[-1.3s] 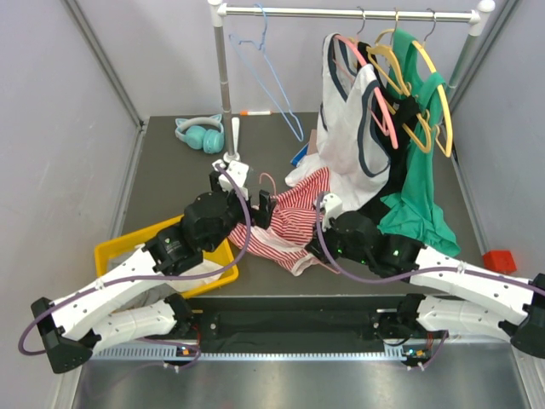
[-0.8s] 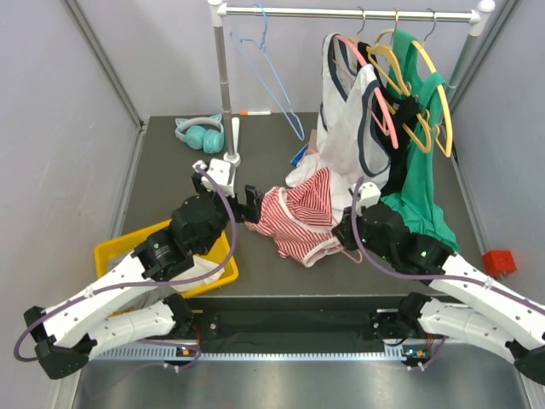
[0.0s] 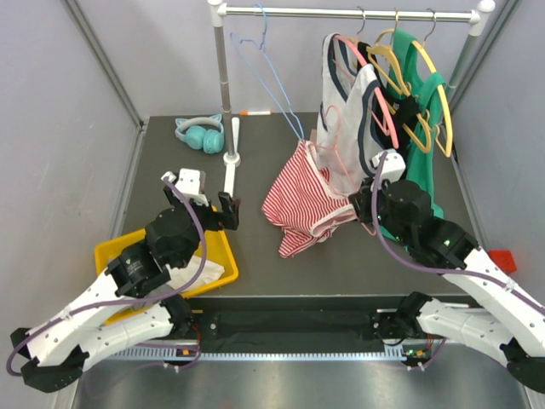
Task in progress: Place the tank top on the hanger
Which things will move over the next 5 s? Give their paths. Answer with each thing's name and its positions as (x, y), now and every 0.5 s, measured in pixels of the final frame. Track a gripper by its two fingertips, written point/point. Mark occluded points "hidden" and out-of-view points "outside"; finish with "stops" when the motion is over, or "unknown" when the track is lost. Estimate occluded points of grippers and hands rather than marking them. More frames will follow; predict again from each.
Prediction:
red and white striped tank top: (305, 199) (312, 182) (319, 164) (325, 148) (319, 140) (318, 137) (318, 141) stops
thin pink wire hanger: (337, 170) (344, 142) (350, 112) (349, 86) (339, 74) (338, 72) (337, 79) stops
robot's left gripper: (205, 192)/(239, 197) (204, 193)/(238, 198) (203, 193)/(237, 198) (205, 194)/(239, 199) (202, 195)/(237, 200) (200, 196)/(235, 201) (200, 196)/(235, 201) (199, 197)/(233, 203) (199, 198)/(233, 203) (195, 199)/(229, 200) (191, 205)/(225, 205)
robot's right gripper: (352, 195)/(353, 194) (353, 170)/(353, 170) (363, 148)/(364, 147) (363, 125)/(364, 125) (349, 105)/(350, 105) (350, 96)/(350, 96) (346, 106)/(347, 105) (333, 106)/(364, 100) (323, 122)/(357, 103) (310, 210)/(335, 191) (362, 197)/(392, 194)

